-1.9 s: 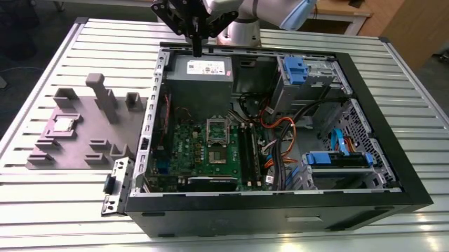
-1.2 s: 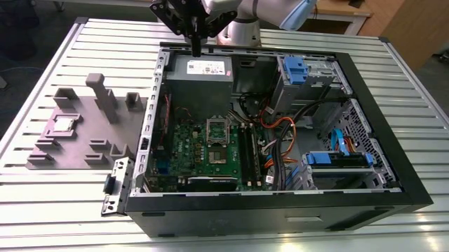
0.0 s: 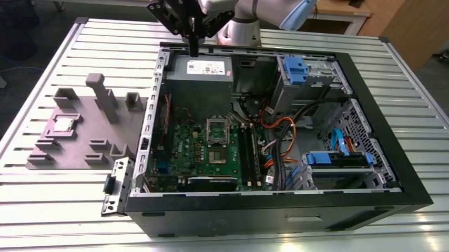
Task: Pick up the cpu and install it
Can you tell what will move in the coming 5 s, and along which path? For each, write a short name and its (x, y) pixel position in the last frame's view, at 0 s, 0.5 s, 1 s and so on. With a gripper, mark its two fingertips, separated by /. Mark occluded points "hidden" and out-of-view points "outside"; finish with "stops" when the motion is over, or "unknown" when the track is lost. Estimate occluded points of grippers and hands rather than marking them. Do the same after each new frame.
gripper: (196, 56)/(196, 56) (195, 56)/(195, 56) (195, 56)/(195, 56) (192, 56)/(191, 56) (191, 56)/(191, 56) (190, 56)/(190, 56) (190, 56)/(190, 56) (189, 56)/(189, 56) (189, 56)/(188, 56) (186, 57)/(186, 56) (181, 57)/(181, 57)

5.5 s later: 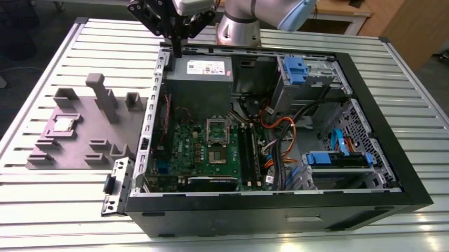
gripper: (180, 57)/(180, 57) (179, 57)/(178, 57) (177, 57)/(177, 57) (176, 58)/(175, 58) (174, 58)/(174, 58) (173, 58)/(173, 58) stops

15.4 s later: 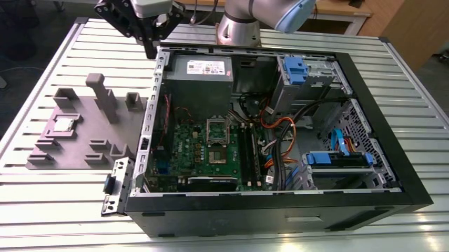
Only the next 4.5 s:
gripper: (154, 59)/(154, 59) (153, 59)/(153, 59) (152, 59)/(152, 59) (152, 59)/(152, 59) (151, 59)/(151, 59) (148, 59)/(147, 59) (144, 59)/(143, 59) (139, 59)/(139, 59) (135, 59)/(134, 59) (127, 59)/(127, 59)

